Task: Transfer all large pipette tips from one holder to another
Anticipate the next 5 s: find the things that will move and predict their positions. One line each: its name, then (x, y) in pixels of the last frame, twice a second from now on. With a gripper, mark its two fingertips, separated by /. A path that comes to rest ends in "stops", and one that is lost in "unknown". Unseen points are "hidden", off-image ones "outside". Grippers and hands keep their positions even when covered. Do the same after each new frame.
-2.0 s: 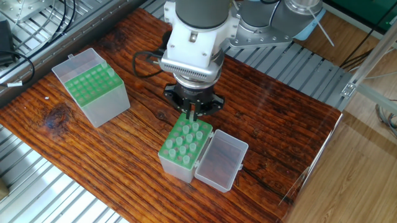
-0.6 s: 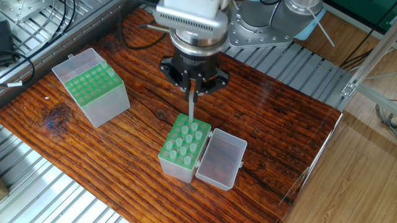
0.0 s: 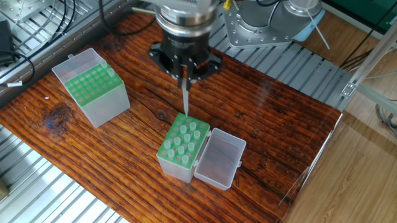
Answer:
translucent large pipette tip: (185, 97) (176, 87) (147, 81) (141, 78) (139, 78) (121, 73) (97, 66) (88, 60) (87, 57) (88, 52) (89, 48)
gripper: (190, 83)/(185, 82) (179, 70)/(175, 69) (150, 63)/(147, 62) (143, 60)/(139, 59) (141, 60)/(140, 60) (115, 50)/(113, 50) (94, 45)/(92, 44) (88, 42)/(85, 41) (86, 38)/(84, 37) (86, 33)/(83, 32) (92, 31)/(89, 31)

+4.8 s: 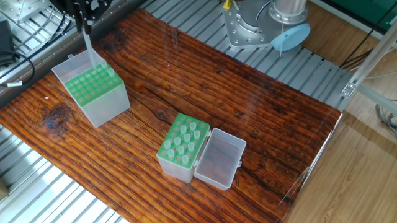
translucent large pipette tip: (89, 48) (88, 46) (87, 45) (85, 47) (84, 48) (85, 49) (85, 49) (85, 50) (85, 52) (84, 54) (83, 55)
gripper: (88, 32)/(85, 31) (91, 28)/(88, 27) (85, 25)/(82, 24) (83, 28)/(80, 27) (82, 30)/(79, 29) (83, 31)/(80, 31) (84, 31)/(81, 31) (83, 33)/(80, 32) (82, 34)/(79, 34) (81, 37)/(78, 36) (82, 39)/(75, 38)

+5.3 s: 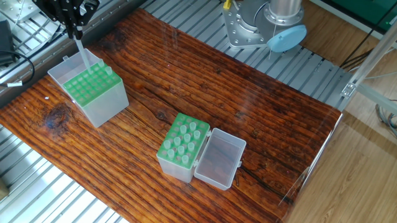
translucent large pipette tip: (83, 55) (96, 85) stops
gripper: (82, 39)/(74, 38) (86, 38)/(73, 37) (89, 38)/(75, 37) (107, 53)/(95, 51) (141, 73)/(131, 70) (157, 80)/(150, 77) (156, 72)/(143, 69) (163, 82)/(148, 80) (188, 105)/(175, 102) (210, 123)/(199, 118) (205, 123)/(193, 119)

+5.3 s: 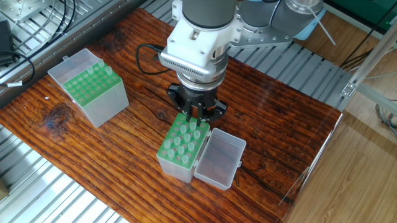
translucent large pipette tip: (193, 140) (193, 140) (193, 140) (193, 140) (193, 140) (192, 140) (194, 137) (196, 131) (196, 119) (195, 112) (191, 106)
gripper: (202, 122)/(191, 118) (202, 125)/(190, 120) (201, 127)/(189, 122) (200, 128)/(189, 124) (198, 128)/(190, 125) (197, 127)/(192, 126) (199, 125)/(195, 124) (200, 117)/(196, 116) (200, 106)/(197, 105) (197, 95)/(193, 93) (192, 88)/(188, 87)

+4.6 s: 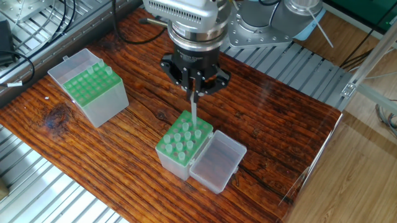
translucent large pipette tip: (194, 111) (190, 105) (190, 100) (193, 89) (186, 76) (167, 72) (171, 78) (176, 82) (155, 78) (146, 78) (141, 77)
green tip holder with clear hinged lid: (200, 152) (198, 145) stops
gripper: (197, 95)/(193, 93) (192, 88)/(188, 87) (193, 85)/(189, 84) (198, 77)/(194, 76) (194, 60)/(191, 59) (170, 55)/(167, 54) (173, 60)/(168, 59) (178, 62)/(174, 61) (162, 58)/(159, 58) (146, 60)/(142, 59) (141, 59)/(140, 58)

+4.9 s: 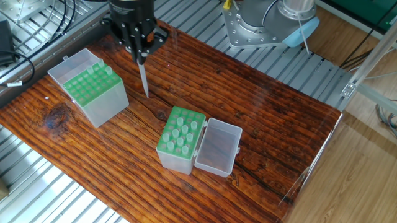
translucent large pipette tip: (143, 78) (131, 71) (112, 59) (99, 55) (86, 51) (90, 48) (93, 47) (92, 47) stops
gripper: (142, 59)/(141, 59) (133, 54)/(131, 54) (108, 38)/(105, 38) (87, 34)/(84, 33) (83, 33)/(80, 32) (88, 30)/(86, 29) (89, 29)/(87, 28) (89, 30)/(86, 29) (87, 31)/(85, 30) stops

